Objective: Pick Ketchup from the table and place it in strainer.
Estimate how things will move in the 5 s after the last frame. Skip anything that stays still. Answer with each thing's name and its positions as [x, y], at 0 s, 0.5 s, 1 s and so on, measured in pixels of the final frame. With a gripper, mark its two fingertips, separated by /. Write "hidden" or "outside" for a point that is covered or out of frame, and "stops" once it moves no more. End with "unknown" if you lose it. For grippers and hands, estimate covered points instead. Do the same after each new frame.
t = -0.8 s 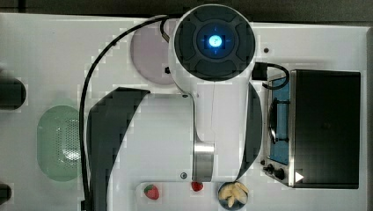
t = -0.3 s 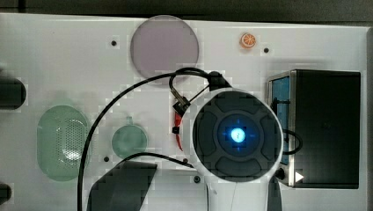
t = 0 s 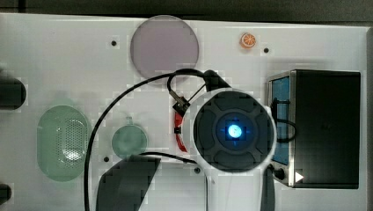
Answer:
red ketchup bottle: [184, 124] [184, 124] [184, 124] [184, 124] [184, 124] [185, 122] [183, 120] hidden [114, 129] [73, 142] [62, 146]
gripper: [217, 142]/[188, 115] [210, 144]/[179, 134] [201, 132]/[172, 133] [200, 128]/[175, 131] [197, 126]/[173, 130] [195, 124]/[179, 127] [196, 121]/[178, 124] [193, 115]/[172, 120] [144, 109]/[119, 114] [74, 137]/[51, 140] [56, 152]/[33, 154]

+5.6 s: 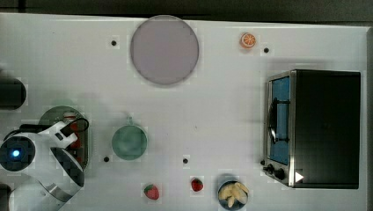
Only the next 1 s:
gripper: [75, 151]/[46, 151] [83, 117]/[50, 112] [156, 94]/[125, 74]

